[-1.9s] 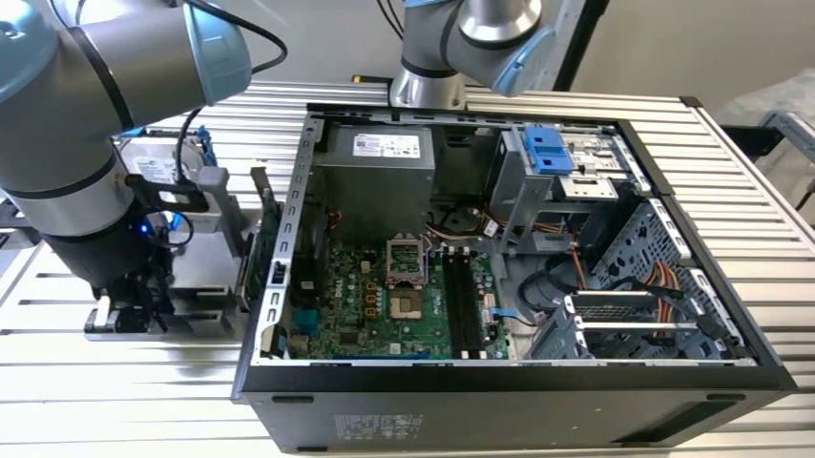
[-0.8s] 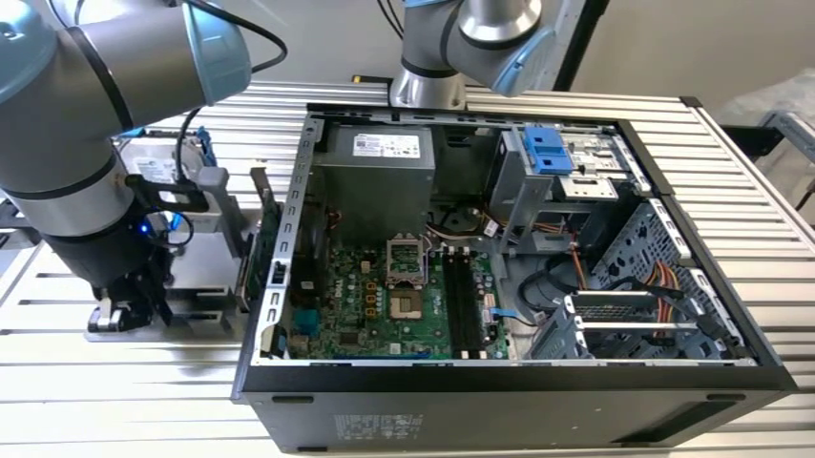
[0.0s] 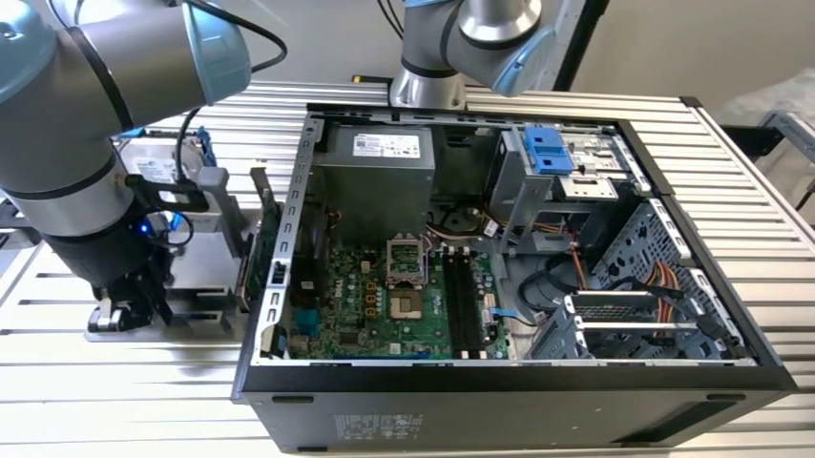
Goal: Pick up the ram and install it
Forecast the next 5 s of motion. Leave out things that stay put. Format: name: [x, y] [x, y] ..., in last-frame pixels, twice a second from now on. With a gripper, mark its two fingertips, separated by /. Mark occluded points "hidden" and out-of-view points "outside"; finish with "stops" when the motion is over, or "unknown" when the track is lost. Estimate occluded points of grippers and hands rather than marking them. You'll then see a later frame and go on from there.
RAM stick: [160, 319] [159, 318] [156, 316] [153, 314] [150, 311] [149, 309] [148, 308] [147, 306] [146, 304] stops
gripper: [163, 321]/[163, 321] [161, 319]/[161, 319] [159, 316]/[159, 316] [157, 314]/[157, 314] [155, 312]/[155, 312] [154, 310]/[154, 310] [153, 309]/[153, 309] [152, 307]/[152, 307] [150, 305]/[150, 305] stops

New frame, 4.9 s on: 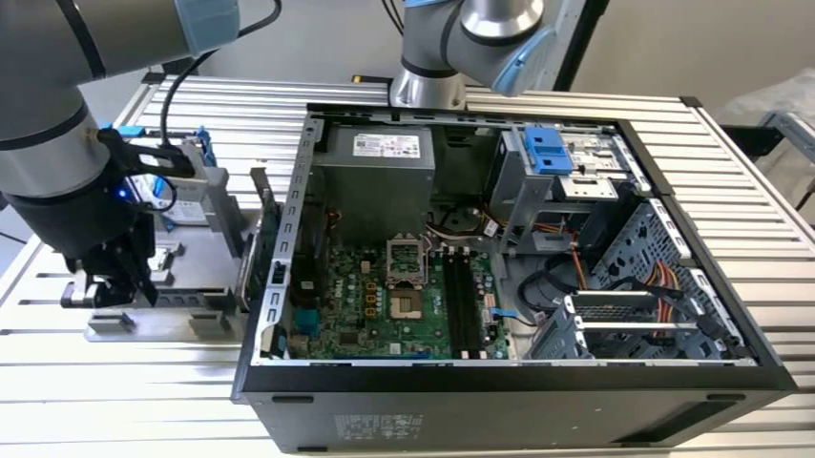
RAM stick: [143, 300] [141, 298] [140, 297] [138, 295] [138, 294] [137, 292] [136, 291] stops
gripper: [147, 301]/[147, 301] [146, 299]/[146, 299] [145, 298]/[145, 298] [143, 296]/[143, 296] [142, 294]/[142, 294] [141, 293]/[141, 293] [140, 292]/[140, 292] stops

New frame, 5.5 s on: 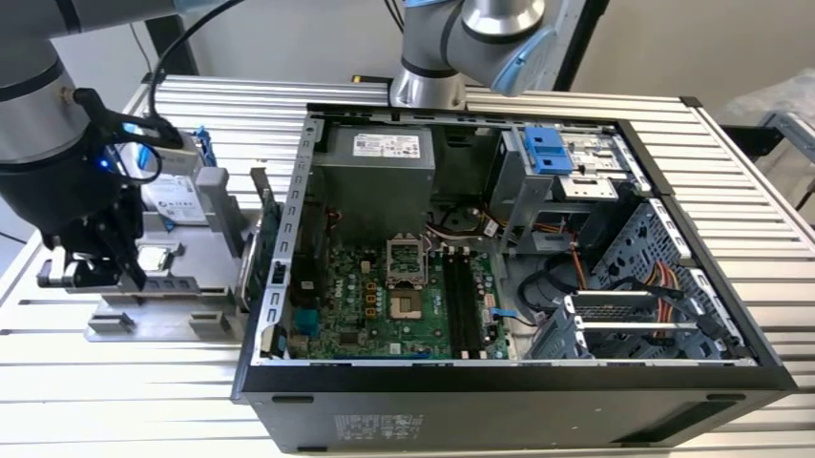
RAM stick: [131, 285] [130, 283] [129, 280] [128, 279] [127, 278] [126, 277] [125, 275] stops
gripper: [135, 285]/[135, 285] [134, 283]/[134, 283] [133, 281]/[133, 281] [131, 280]/[131, 280] [130, 278]/[130, 278] [129, 277]/[129, 277] stops

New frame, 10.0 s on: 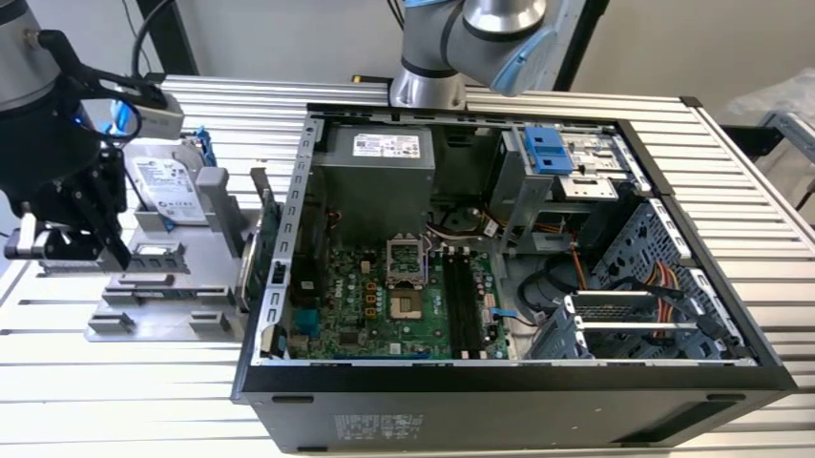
RAM stick: [115, 263] [114, 262] [113, 262] [112, 261] [111, 258] [109, 256] [108, 253] [106, 249] [104, 244] [102, 239] [100, 233]
gripper: [119, 264]/[119, 264] [118, 263]/[118, 263] [118, 262]/[118, 262] [117, 261]/[117, 261] [116, 259]/[116, 259] [114, 257]/[114, 257] [112, 254]/[112, 254] [110, 250]/[110, 250] [109, 245]/[109, 245] [109, 238]/[109, 238] [106, 233]/[106, 233]

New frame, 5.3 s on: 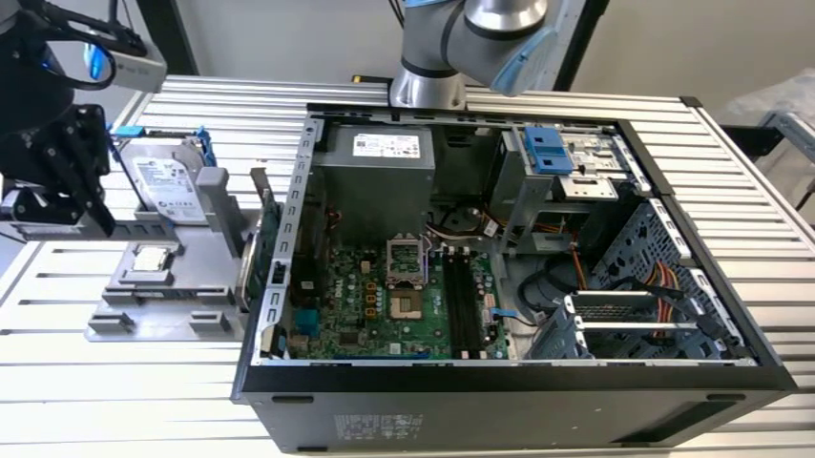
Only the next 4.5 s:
RAM stick: [99, 230] [97, 226] [94, 222] [91, 218] [86, 214] [83, 211] [81, 210] [81, 210] [85, 210] [92, 210]
gripper: [103, 231]/[103, 231] [100, 226]/[100, 226] [97, 222]/[97, 222] [94, 218]/[94, 218] [91, 213]/[91, 213] [88, 210]/[88, 210] [88, 210]/[88, 210] [88, 210]/[88, 210] [90, 210]/[90, 210] [98, 210]/[98, 210]

